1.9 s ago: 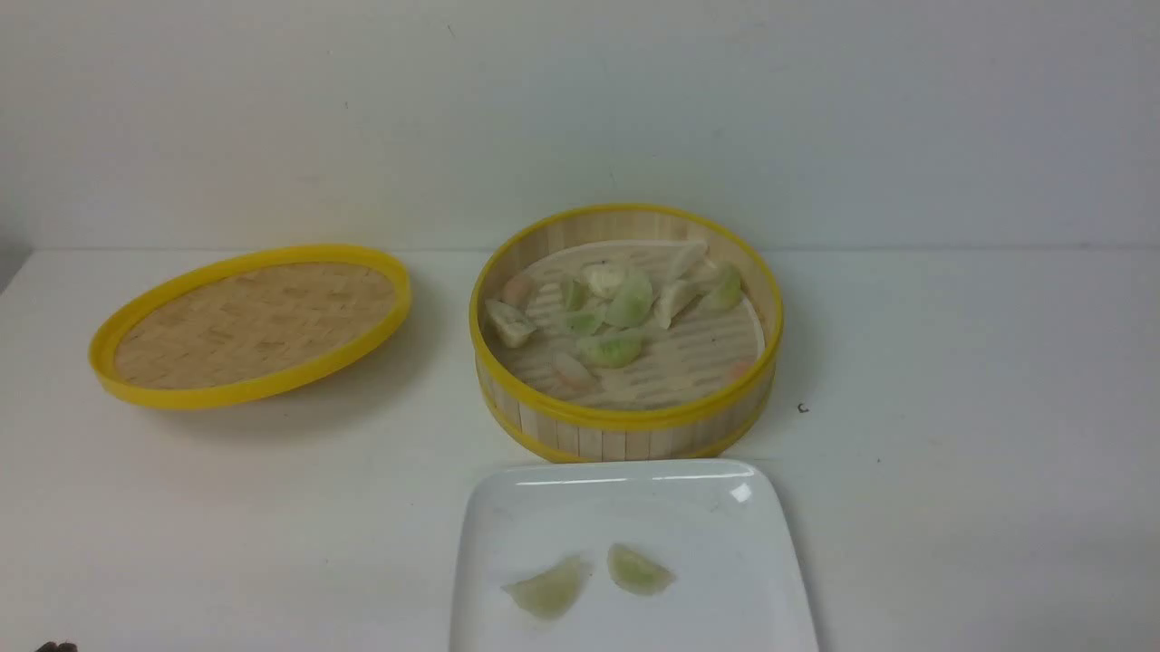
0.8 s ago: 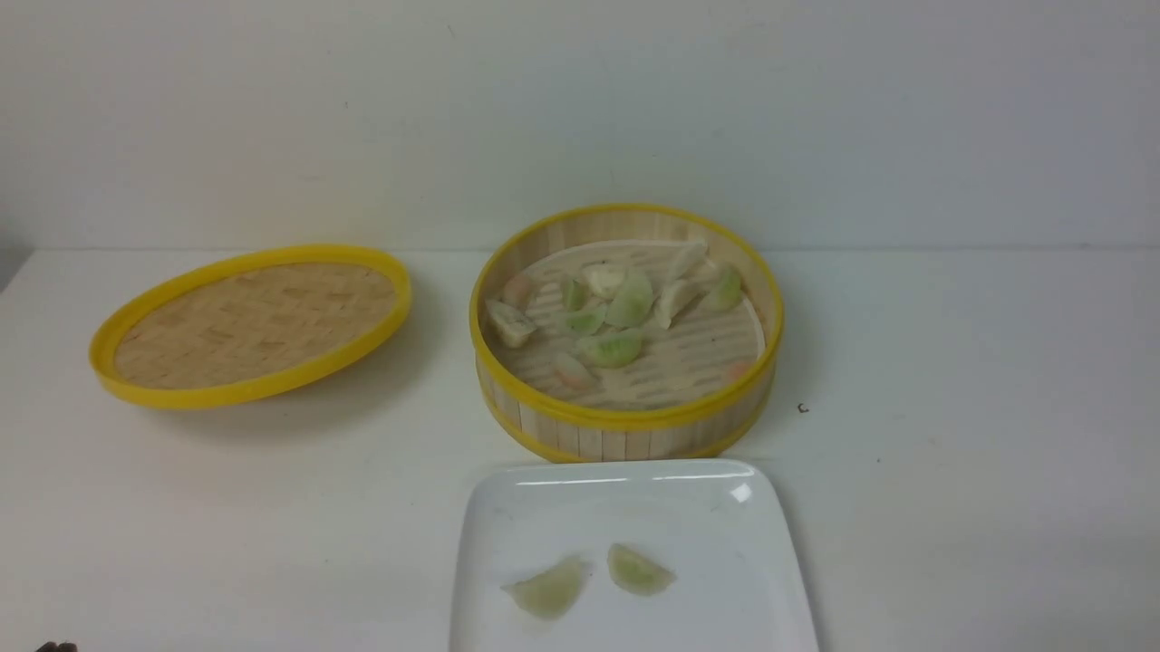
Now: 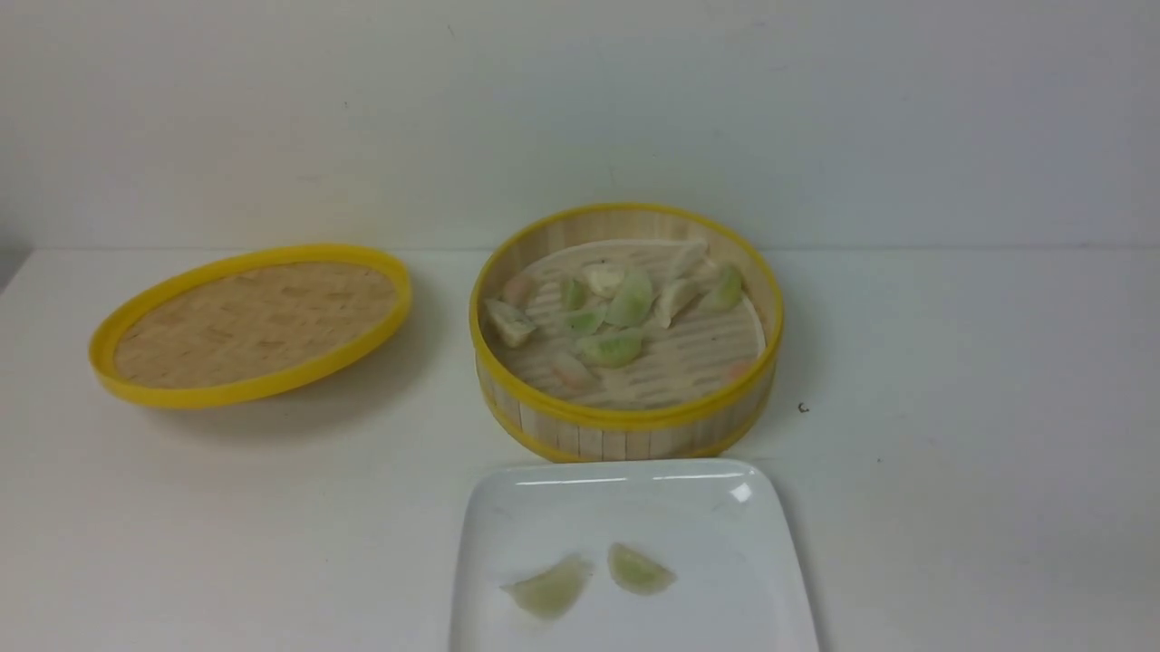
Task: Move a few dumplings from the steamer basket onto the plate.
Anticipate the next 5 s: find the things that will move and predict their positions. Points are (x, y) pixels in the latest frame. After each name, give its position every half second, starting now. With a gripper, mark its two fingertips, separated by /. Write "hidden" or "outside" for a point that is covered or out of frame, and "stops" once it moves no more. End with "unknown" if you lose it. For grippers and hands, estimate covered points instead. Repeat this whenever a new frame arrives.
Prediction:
pink dumpling: (571, 373) (571, 373) (571, 373) (571, 373) (571, 373) (543, 267) (539, 458) (516, 548) (498, 574) stops
white dumpling: (674, 302) (674, 302) (674, 302) (674, 302) (674, 302) (674, 302) (674, 302) (674, 302) (674, 302) (682, 313) (700, 340)
robot's left gripper: outside (196, 438)/(196, 438) (405, 354)/(405, 354) (542, 325)/(583, 340) (554, 365)/(597, 382) (546, 230)/(587, 244) (528, 481)/(567, 502) (522, 480)/(586, 511) (451, 369)/(451, 369) (260, 379)/(260, 379) (237, 365)/(237, 365)
robot's right gripper: outside outside (1074, 395)/(1074, 395) (1070, 390)/(1070, 390) (1070, 389)/(1070, 389) (1070, 390)/(1070, 390) (1070, 391)/(1070, 391) (993, 313)/(993, 313) (722, 266)/(742, 260) (645, 299)/(690, 287) (658, 305)/(696, 293)

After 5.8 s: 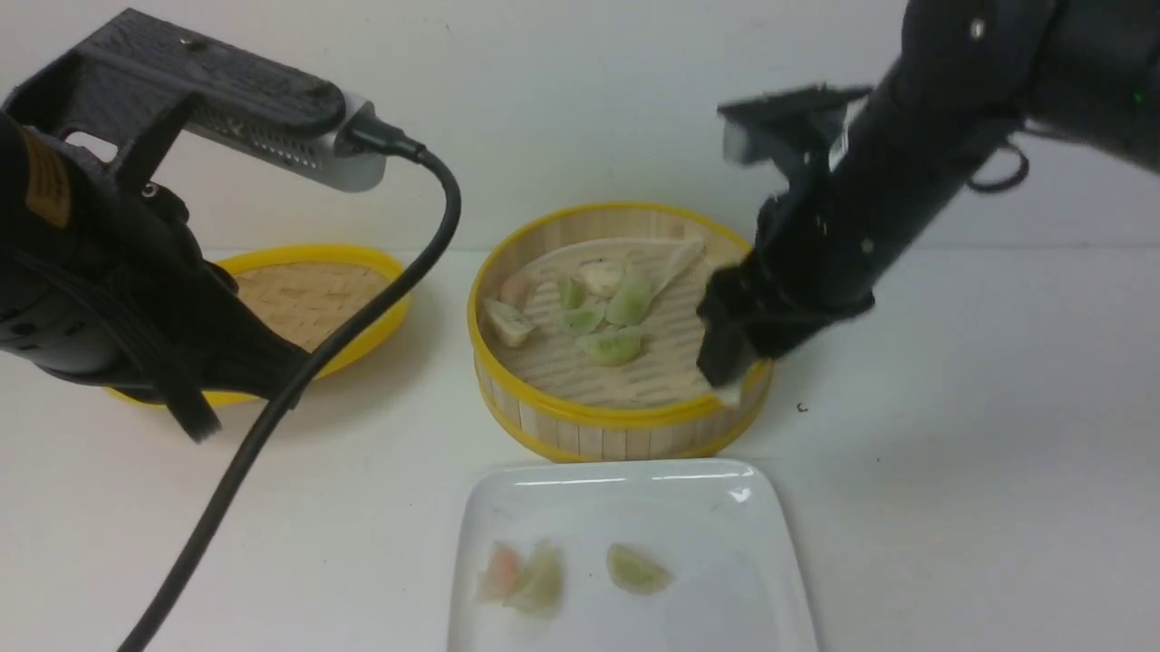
white dumpling: (729, 382) (716, 473) (703, 565) (698, 601) stops
robot's left gripper: (222, 355)/(222, 355) (224, 357)/(224, 357) (225, 357)/(225, 357) (234, 363)/(234, 363) (248, 373)/(248, 373) (128, 396)/(128, 396) (68, 528)/(68, 528) (58, 528)/(58, 528) (40, 580)/(40, 580) outside outside
robot's right gripper: (712, 356)/(759, 336) (693, 570)/(738, 546) (708, 509)/(762, 486) outside outside outside stops

